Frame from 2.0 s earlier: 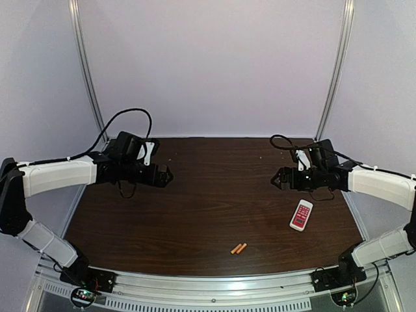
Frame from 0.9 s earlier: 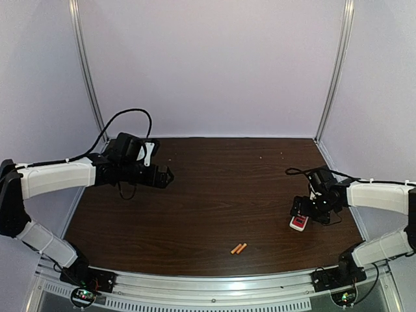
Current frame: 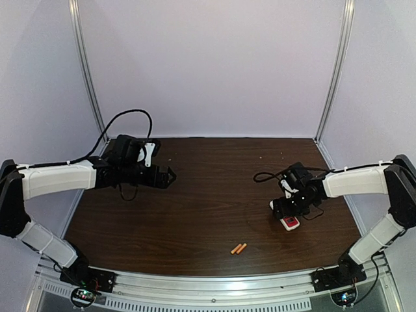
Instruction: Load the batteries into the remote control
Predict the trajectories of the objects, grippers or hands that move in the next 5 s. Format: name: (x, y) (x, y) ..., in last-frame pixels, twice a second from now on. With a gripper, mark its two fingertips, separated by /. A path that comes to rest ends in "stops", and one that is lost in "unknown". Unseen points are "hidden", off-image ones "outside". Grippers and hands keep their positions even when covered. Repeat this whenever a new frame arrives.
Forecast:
white and red remote control: (285, 214) (279, 214) (262, 191) (252, 196) (244, 215) (238, 231) (237, 228) (234, 211) (218, 165) (224, 155) (229, 159)
white battery cover: hidden hidden hidden hidden hidden hidden hidden hidden (203, 175) (213, 174) (218, 177)
robot's left gripper: (155, 174)/(176, 178) (157, 172)/(177, 177) (155, 157)/(173, 168) (194, 186)/(199, 219) (217, 198)/(213, 223) (223, 206)/(218, 224) (221, 219)/(219, 224) (217, 211)/(216, 216) (202, 169)/(203, 174) (211, 167)/(211, 170) (219, 172)/(218, 174)
robot's right gripper: (273, 215)/(291, 212) (273, 217)/(286, 214) (256, 194)/(268, 193) (247, 197)/(256, 197) (238, 219)/(246, 219) (231, 230)/(238, 230) (230, 231)/(238, 230) (234, 164)/(245, 164) (247, 136)/(255, 134) (235, 149)/(239, 146) (227, 152)/(229, 151)

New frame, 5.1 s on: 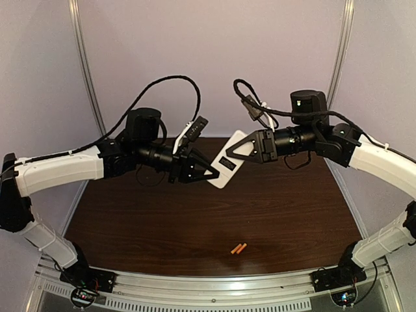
white and red remote control: (229, 159) (229, 151) (229, 144) (228, 145) (228, 147) (229, 148) (232, 148) (234, 148) (236, 146) (239, 149) (245, 151)
white battery cover: (219, 177) (216, 168) (215, 157) (214, 156) (213, 159) (214, 158) (217, 158) (219, 158) (221, 155) (222, 157) (225, 169)
robot's left gripper: (219, 172)/(218, 174) (196, 146)/(198, 156) (199, 158)/(205, 160) (208, 160)/(213, 160) (211, 158)/(213, 158) (211, 160)/(215, 159) (217, 157)/(221, 155) (218, 158)/(220, 157) stops
robot's right gripper: (227, 152)/(228, 152) (227, 144)/(228, 144) (231, 138)/(233, 139) (228, 139)/(230, 140) (228, 140)/(230, 141) (230, 139)/(231, 141) (233, 140)/(234, 141) (234, 141)/(236, 142) (238, 137)/(239, 140) (240, 142)/(241, 144) (241, 145)/(243, 147)

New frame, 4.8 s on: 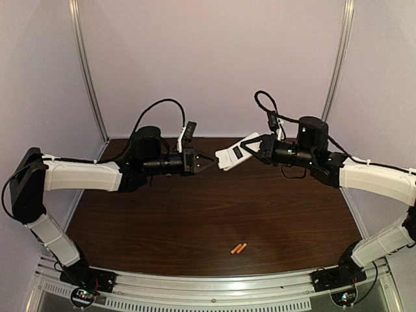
white and red remote control: (241, 151) (253, 151) (258, 163) (269, 173) (277, 180) (280, 181) (282, 183) (282, 183) (282, 183) (282, 182) (282, 180)
white battery cover: (224, 159) (227, 189) (242, 194) stops
robot's left gripper: (217, 161)/(217, 160) (214, 159)/(214, 159) (193, 170)/(197, 170) (211, 210)/(218, 215) (226, 236)/(232, 244) (231, 238)/(236, 247) (232, 240)/(237, 248) (233, 243)/(237, 249) (233, 244)/(237, 250) (229, 242)/(230, 244) (208, 233)/(209, 235)
robot's right gripper: (241, 145)/(243, 147) (252, 141)/(254, 143) (260, 158)/(262, 159) (270, 167)/(272, 169) (278, 173)/(279, 175) (282, 175)/(283, 177) stops

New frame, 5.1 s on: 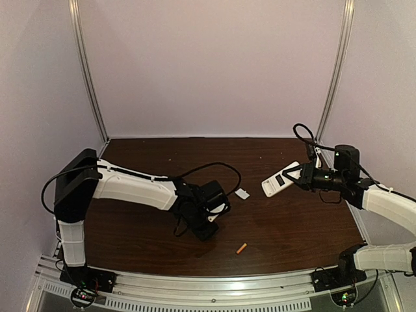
white and red remote control: (282, 179) (282, 179) (282, 177) (271, 160) (255, 144) (246, 149) (243, 165) (237, 197) (238, 207) (240, 211) (247, 205)
robot's left gripper: (207, 232)/(209, 235) (204, 230)/(213, 238) (204, 224)/(215, 235) (215, 165)/(226, 174) (233, 154)/(238, 160) (240, 157)/(240, 158) (232, 175)/(232, 176) (224, 206)/(223, 208) (227, 211)/(226, 212) (228, 213)/(227, 215) (228, 205)/(225, 213)
robot's right gripper: (283, 173)/(285, 175) (283, 173)/(285, 174) (283, 172)/(285, 174) (274, 149)/(275, 150) (257, 135)/(256, 136) (251, 138)/(249, 139) (257, 146)/(254, 144) (258, 184)/(258, 178) (255, 213)/(254, 207) (248, 218)/(247, 215) (247, 219)/(247, 217)

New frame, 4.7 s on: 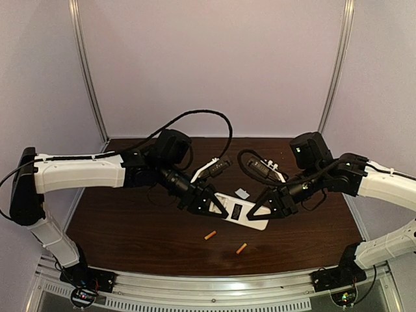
white and red remote control: (240, 211) (250, 203) (260, 194) (268, 193) (272, 194) (274, 194) (273, 195) (267, 199) (253, 204) (244, 206) (242, 205)
orange battery: (210, 235) (210, 235) (210, 235) (210, 235) (210, 235) (211, 236) hidden (209, 186) (217, 182) (225, 184) (227, 191)
robot's left gripper: (228, 213)/(227, 215) (219, 195)/(218, 205) (185, 174)/(199, 189) (210, 227)/(214, 233) (214, 230)/(216, 233) (213, 234)/(214, 234) (210, 237)/(211, 239) (205, 206)/(206, 208) (217, 176)/(218, 178) (226, 181)/(227, 183) (228, 189)/(229, 191)
robot's right gripper: (248, 218)/(247, 216) (248, 219)/(248, 218) (259, 200)/(260, 200) (272, 198)/(274, 198) (275, 198)/(277, 199) (277, 198)/(279, 199) (276, 200)/(278, 200) (272, 202)/(273, 203) (254, 212)/(255, 213) (248, 210)/(249, 211) (246, 210)/(247, 212)

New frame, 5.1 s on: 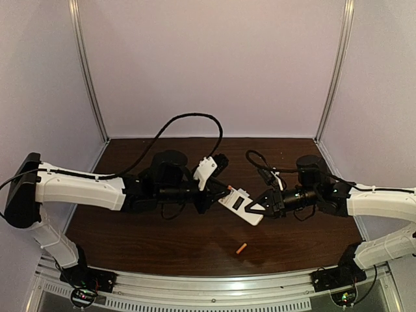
white and red remote control: (242, 205) (242, 206) (242, 206) (242, 210) (242, 217) (240, 228) (238, 230) (238, 233) (239, 235) (241, 236) (243, 237)
orange battery: (227, 192) (228, 195) (227, 195) (226, 199) (225, 209) (220, 221) (218, 225) (217, 228) (218, 230) (220, 233) (222, 233)
robot's left gripper: (228, 190)/(229, 191) (228, 189)/(230, 192) (224, 189)/(229, 196) (221, 187)/(231, 201) (211, 194)/(215, 210) (217, 210)/(217, 222) (219, 212)/(219, 221) (218, 219)/(218, 223) (223, 221)/(222, 224) (223, 226)/(222, 229) (225, 228)/(225, 230)
robot's right gripper: (245, 210)/(246, 211) (245, 210)/(247, 211) (246, 211)/(247, 212) (246, 214)/(247, 215) (247, 221)/(248, 221) (245, 231)/(246, 231) (243, 235)/(244, 235) (243, 236)/(244, 236) (244, 236)/(245, 236) (246, 238)/(248, 238) (248, 238)/(249, 237)

